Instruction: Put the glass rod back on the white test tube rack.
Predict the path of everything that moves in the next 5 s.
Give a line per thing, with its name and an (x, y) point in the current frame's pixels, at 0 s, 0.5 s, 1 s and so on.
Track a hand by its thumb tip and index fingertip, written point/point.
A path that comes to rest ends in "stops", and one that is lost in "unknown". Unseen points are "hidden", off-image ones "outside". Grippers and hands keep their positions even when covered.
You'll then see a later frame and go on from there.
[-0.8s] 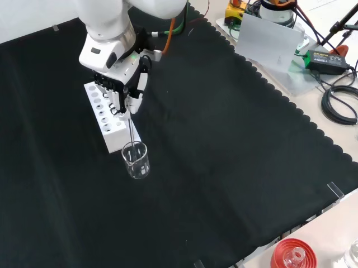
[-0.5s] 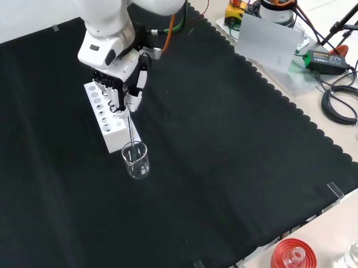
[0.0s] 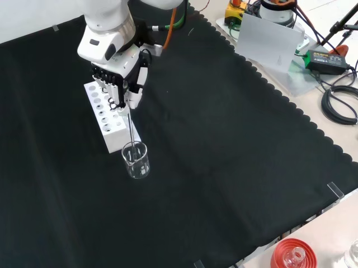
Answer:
glass rod: (131, 131) (129, 123) (127, 106) (122, 91) (116, 78) (110, 65) (109, 65) (108, 68) (108, 72) (109, 79) (110, 83)
white and black robot hand: (129, 106)/(123, 112) (128, 96)/(123, 103) (127, 78)/(120, 85) (123, 63)/(115, 70) (117, 51)/(109, 57) (111, 39)/(103, 44) (109, 39)/(101, 44) (108, 42)/(101, 48) (108, 47)/(100, 52) (109, 54)/(101, 60) (108, 58)/(101, 64)

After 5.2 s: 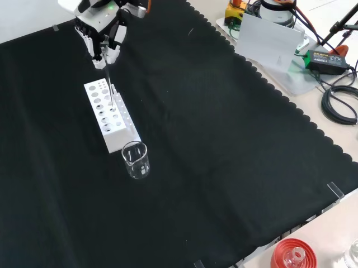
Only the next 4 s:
glass rod: (110, 85) (109, 91) (109, 100) stops
white and black robot hand: (108, 60)/(101, 65) (107, 66)/(100, 73) (106, 78)/(99, 84) (105, 80)/(98, 86) (102, 78)/(96, 84) (101, 77)/(94, 82) (104, 78)/(93, 86) (106, 78)/(87, 88) (105, 74)/(82, 86)

